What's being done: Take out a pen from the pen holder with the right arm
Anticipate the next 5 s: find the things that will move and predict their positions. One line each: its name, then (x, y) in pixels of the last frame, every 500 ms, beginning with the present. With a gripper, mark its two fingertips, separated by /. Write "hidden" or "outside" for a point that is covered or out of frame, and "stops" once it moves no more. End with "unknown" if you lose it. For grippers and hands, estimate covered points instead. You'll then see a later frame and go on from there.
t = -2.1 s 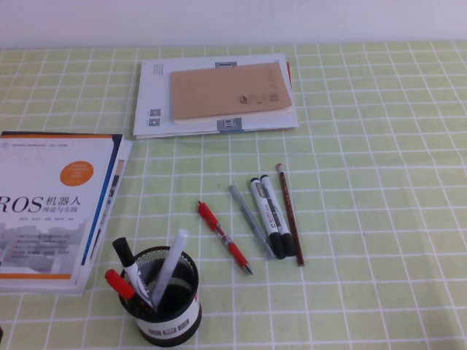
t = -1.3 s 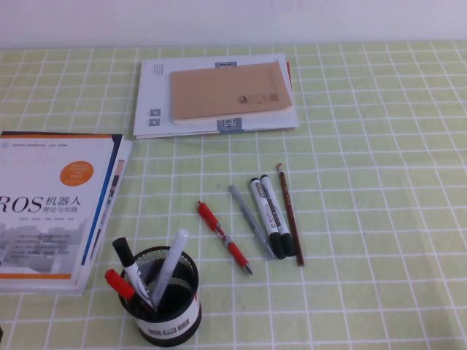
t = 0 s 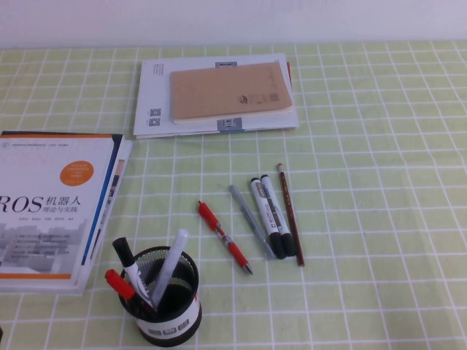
black robot gripper: outside outside (411, 260)/(412, 247) (288, 233)/(290, 220) (224, 218)/(241, 208) (208, 238)/(238, 220) (179, 251)/(214, 232) (162, 249)/(198, 232) (156, 242)/(191, 227) (157, 237)/(184, 226) (162, 234)/(179, 228)

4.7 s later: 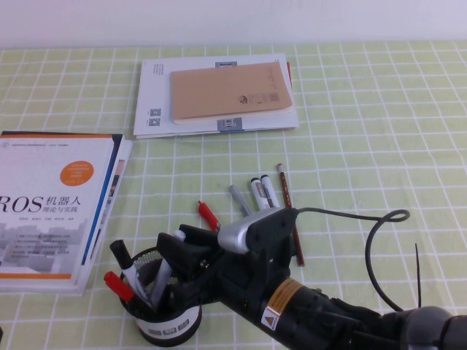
white pen: (166, 269) (163, 270) (177, 248) (204, 222) (243, 205) (255, 220) (245, 222) (239, 226) stops
black-capped white marker: (134, 279) (130, 282) (134, 289) (144, 284) (158, 271) stops
black robot gripper: (160, 236)/(181, 227) (163, 233)/(177, 228) (178, 194)/(193, 188) (194, 156)/(210, 149) (208, 144)/(223, 131) (197, 180)/(213, 163) (182, 185)/(199, 170) (180, 188)/(198, 175) (185, 188)/(206, 178) (219, 188)/(238, 175) (324, 240)/(328, 211)

